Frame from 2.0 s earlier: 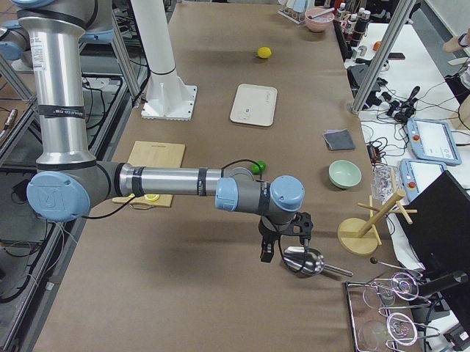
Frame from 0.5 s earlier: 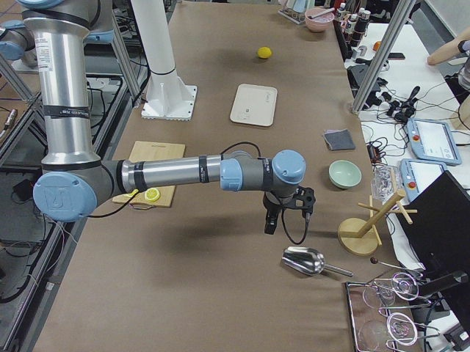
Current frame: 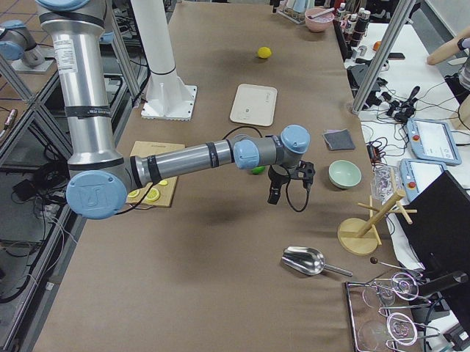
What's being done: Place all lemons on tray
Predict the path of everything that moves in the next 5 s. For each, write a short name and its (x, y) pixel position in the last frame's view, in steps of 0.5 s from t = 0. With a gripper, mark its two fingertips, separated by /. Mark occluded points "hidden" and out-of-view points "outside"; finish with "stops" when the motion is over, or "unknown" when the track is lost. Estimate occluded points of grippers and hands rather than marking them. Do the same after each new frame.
yellow lemon: (264, 53) (264, 53) (264, 53) (264, 53) (264, 53) (263, 53) (262, 54) (262, 52) (264, 47) (265, 43) (271, 37)
green lime: (258, 167) (258, 167) (258, 167) (258, 167) (258, 167) (257, 167) (257, 167) (260, 158) (267, 138) (274, 118) (270, 117)
robot's left gripper: (271, 5)/(274, 12) (272, 26)/(275, 32) (271, 34)/(274, 39) (271, 39)/(272, 44) (269, 44)/(271, 49) (266, 49)/(267, 54) (265, 52)/(265, 56) (264, 53)/(264, 57) (264, 50)/(264, 53) (269, 40)/(268, 44) (278, 30)/(278, 35)
robot's right gripper: (273, 181)/(270, 202) (267, 172)/(267, 191) (264, 166)/(264, 183) (268, 161)/(268, 177) (267, 158)/(267, 173) (263, 160)/(263, 175) (259, 162)/(258, 173) (258, 161)/(257, 171) (268, 136)/(268, 147) (275, 112)/(276, 123) (271, 102)/(274, 112)

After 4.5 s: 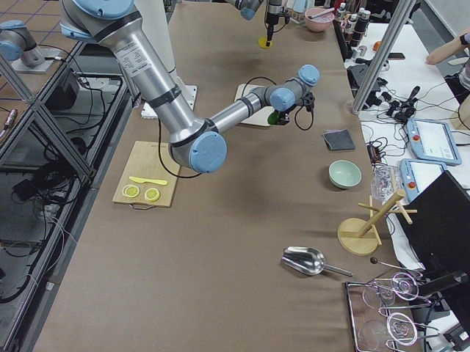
yellow lemon: (265, 43) (271, 37) (277, 32) (281, 32) (276, 47) (268, 65) (261, 84) (257, 92) (255, 96) stops
green lime: (274, 118) (270, 117) (266, 116) stops
robot's left gripper: (269, 40)/(268, 44) (278, 30)/(278, 35) (285, 28)/(285, 32) (285, 30)/(286, 35) (279, 44)/(281, 50) (275, 63)/(276, 70) (267, 81)/(268, 88) (258, 91)/(259, 98) (255, 93)/(256, 100) (256, 90)/(257, 99) (268, 74)/(270, 82)
robot's right gripper: (275, 112)/(276, 123) (271, 102)/(274, 112) (264, 104)/(268, 113) (264, 106)/(270, 119) (275, 109)/(280, 125) (282, 125)/(287, 142) (269, 139)/(274, 158) (274, 162)/(277, 183) (276, 189)/(275, 211) (269, 209)/(267, 234) (266, 220)/(263, 245)

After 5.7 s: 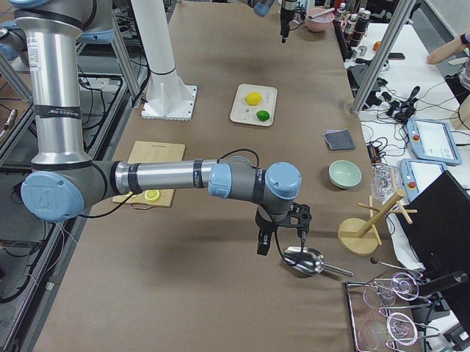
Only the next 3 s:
robot's left gripper: (281, 35)/(282, 43) (272, 19)/(273, 26) (261, 9)/(261, 15) (256, 3)/(255, 9) outside/(251, 3) outside outside

